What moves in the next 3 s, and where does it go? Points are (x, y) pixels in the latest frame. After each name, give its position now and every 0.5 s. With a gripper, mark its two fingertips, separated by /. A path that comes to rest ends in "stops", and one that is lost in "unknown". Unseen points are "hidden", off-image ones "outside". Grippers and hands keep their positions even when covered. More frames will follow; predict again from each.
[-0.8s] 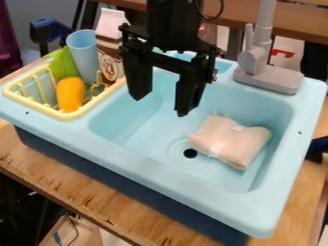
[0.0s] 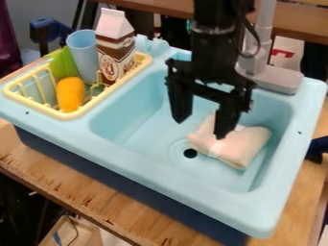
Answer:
folded beige cloth: (230, 140) (230, 140) (229, 141) (228, 142) (210, 134) (176, 125) (171, 131)
black robot gripper: (179, 122)/(219, 138) (199, 129)/(238, 146) (207, 138)/(244, 154) (210, 145)/(245, 161) (190, 139)/(224, 154) (143, 125)/(177, 142) (128, 123)/(166, 135)

